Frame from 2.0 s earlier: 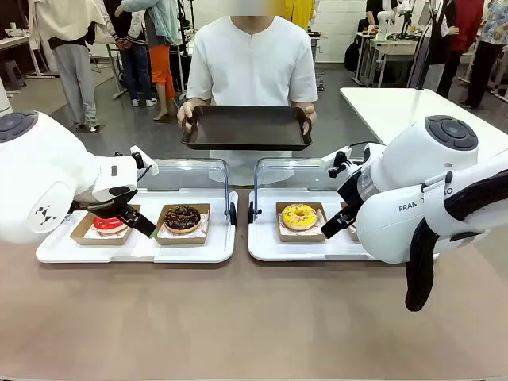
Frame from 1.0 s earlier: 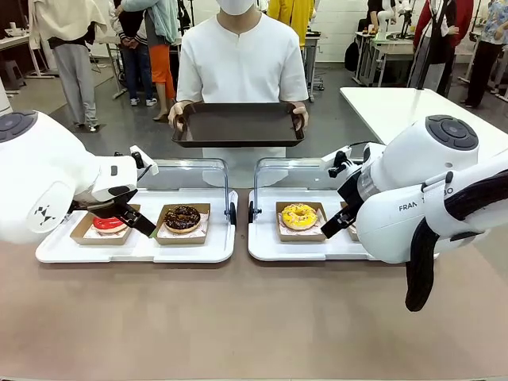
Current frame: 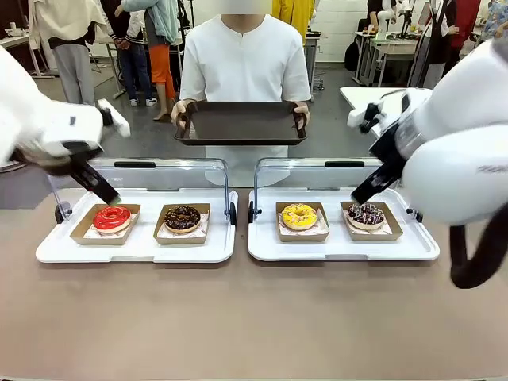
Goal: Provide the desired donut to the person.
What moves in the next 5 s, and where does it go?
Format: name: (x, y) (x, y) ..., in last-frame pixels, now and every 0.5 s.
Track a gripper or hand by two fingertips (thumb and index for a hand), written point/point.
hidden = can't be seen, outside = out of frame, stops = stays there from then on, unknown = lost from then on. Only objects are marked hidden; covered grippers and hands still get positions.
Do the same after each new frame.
black serving tray: (240, 123) (240, 123) (240, 123) (241, 123) (242, 122) (243, 122) (248, 121) (253, 119) (252, 119) (250, 117) (245, 113)
hand on the left: (183, 111)/(183, 126) (183, 111)/(183, 126) (183, 111)/(183, 126) (184, 110)/(183, 126) (185, 109)/(184, 124) (188, 108)/(185, 123) (194, 107)/(190, 121) (177, 94)/(170, 106) (121, 80)/(113, 88) (104, 122)/(99, 146) (98, 126)/(91, 151)
hand on the right: (297, 110)/(300, 127) (297, 110)/(300, 127) (297, 110)/(300, 127) (298, 110)/(301, 127) (298, 108)/(301, 126) (300, 109)/(302, 127) (304, 108)/(307, 125) (308, 108)/(310, 125) (306, 107)/(309, 125) (304, 103)/(308, 121) (301, 101)/(305, 119)
robot's left gripper: (116, 204)/(91, 182) (88, 147)/(59, 122) (91, 153)/(68, 130) (41, 141)/(58, 126) outside/(19, 102) outside/(6, 99) outside/(14, 97) stops
robot's right gripper: (384, 180)/(355, 201) (412, 141)/(379, 167) (409, 149)/(379, 170) (458, 131)/(481, 131) (494, 128)/outside (501, 98)/outside (493, 100)/outside stops

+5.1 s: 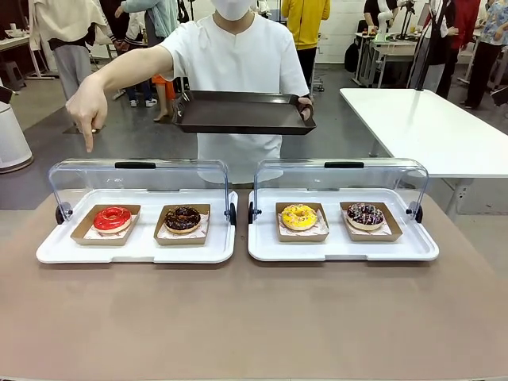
hand on the left: (97, 127)/(90, 152) (95, 126)/(88, 151) (96, 125)/(91, 149) (99, 124)/(94, 148) (101, 123)/(98, 146) (101, 125)/(97, 148) (101, 125)/(98, 149) stops
robot's left gripper: outside/(10, 98) outside/(10, 98) outside/(12, 117) (20, 216)/(49, 189) (52, 243)/(73, 218) (56, 245)/(76, 220) (56, 245)/(76, 220) (61, 248)/(79, 221) (63, 256)/(80, 229) (72, 257)/(86, 229) (75, 255)/(87, 228)

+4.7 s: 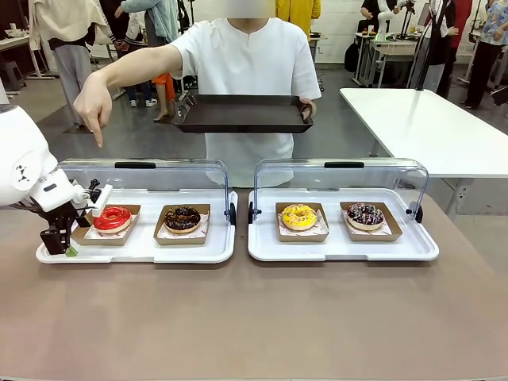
red donut in paper box: (107, 224) (107, 224) (107, 224) (106, 225) (101, 223) (79, 205) (61, 160) (60, 137) (59, 135) (60, 135) (68, 117)
black serving tray: (244, 113) (245, 113) (245, 110) (245, 111) (246, 113) (247, 116) (243, 118) (241, 118) (238, 123) (232, 133) (230, 136)
hand on the left: (103, 125)/(101, 147) (104, 125)/(101, 148) (103, 125)/(100, 148) (104, 120)/(100, 144) (116, 113)/(112, 134) (168, 100)/(163, 111) (186, 103)/(181, 115) (185, 105)/(179, 115) (177, 109)/(171, 120) (167, 117)/(160, 129) (164, 119)/(157, 132)
hand on the right: (301, 100)/(305, 117) (301, 99)/(306, 116) (302, 99)/(306, 115) (302, 100)/(306, 116) (303, 101)/(307, 117) (304, 105)/(309, 121) (301, 106)/(305, 123) (301, 106)/(305, 123) (302, 108)/(306, 128) (302, 115)/(307, 139) (302, 118)/(307, 141)
robot's left gripper: (73, 256)/(86, 228) (81, 249)/(86, 238) (83, 245)/(84, 243) (83, 244)/(83, 243) (80, 245)/(80, 245) (46, 217)/(46, 217) (20, 167)/(20, 167) (22, 139)/(22, 138) stops

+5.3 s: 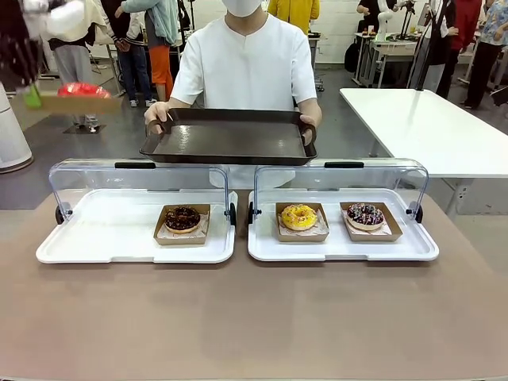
red donut in paper box: (76, 100) (140, 82) (179, 93) (185, 113) (186, 121) (187, 124) (186, 125) (185, 125) (182, 126) stops
black serving tray: (229, 137) (229, 135) (229, 134) (228, 132) (227, 132) (225, 131) (225, 131) (224, 132) (221, 132) stops
hand on the left: (164, 120)/(156, 133) (163, 118)/(156, 131) (163, 116)/(156, 129) (161, 116)/(154, 130) (159, 116)/(153, 131) (158, 115)/(152, 129) (158, 115)/(152, 129) (156, 116)/(151, 129) (154, 116)/(148, 129) (152, 116)/(144, 127) (153, 114)/(145, 124)
hand on the right: (302, 118)/(306, 141) (301, 117)/(306, 140) (301, 115)/(306, 138) (302, 114)/(305, 137) (301, 112)/(304, 136) (300, 112)/(303, 136) (300, 112)/(303, 136) (299, 113)/(302, 136) (296, 113)/(299, 136) stops
robot's left gripper: (35, 106)/(35, 106) (102, 74)/(102, 73) (157, 100)/(157, 100) (160, 118)/(161, 117) (163, 129)/(163, 129) (159, 137)/(168, 123) (158, 133)/(168, 118) (156, 133)/(168, 117) (151, 134)/(164, 118) (91, 127)/(115, 110) (41, 158)/(73, 137)

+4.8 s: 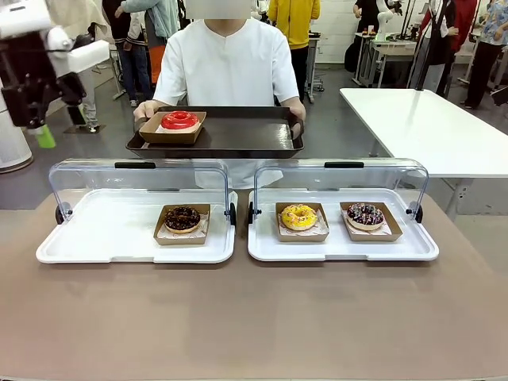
red donut in paper box: (175, 127) (183, 121) (198, 119) (210, 120) stops
black serving tray: (216, 132) (224, 126) (236, 124) (245, 124) stops
hand on the left: (150, 116)/(141, 126) (158, 110)/(151, 121) (176, 110)/(170, 121) (189, 111)/(183, 123) stops
hand on the right: (291, 112)/(294, 136) (298, 108)/(300, 130) (302, 109)/(304, 128) stops
robot's left gripper: (53, 144)/(83, 124) (39, 166)/(70, 143) (39, 166)/(70, 143) (39, 166)/(70, 143) (39, 165)/(70, 143) outside/(29, 125) outside outside/(13, 145) outside/(10, 146) outside/(11, 128) outside/(6, 130)

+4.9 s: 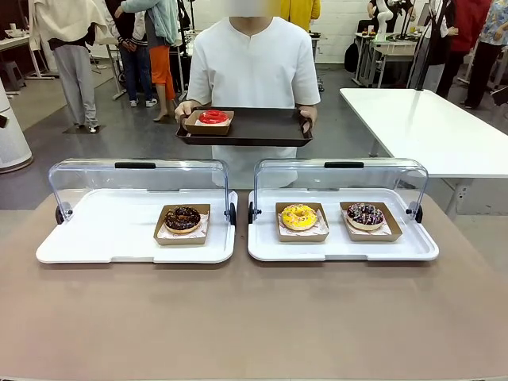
hand on the left: (188, 113)/(183, 125) (188, 113)/(183, 125) (189, 113)/(183, 125) (175, 92)/(167, 100) (173, 98)/(166, 116) (183, 120)/(179, 147) (188, 131)/(186, 158) (188, 133)/(186, 160) (181, 134)/(180, 160) stops
hand on the right: (302, 113)/(305, 130) (302, 113)/(306, 130) (302, 112)/(306, 130) (303, 112)/(307, 130) (302, 112)/(305, 130) (299, 112)/(302, 129) (298, 110)/(300, 128) stops
robot's left gripper: outside/(5, 125) outside/(10, 136) outside/(13, 137) outside/(9, 138) outside/(10, 138) outside/(10, 138) outside/(10, 138) outside/(10, 138) outside/(21, 136) (48, 195)/(75, 173) (102, 233)/(122, 214)

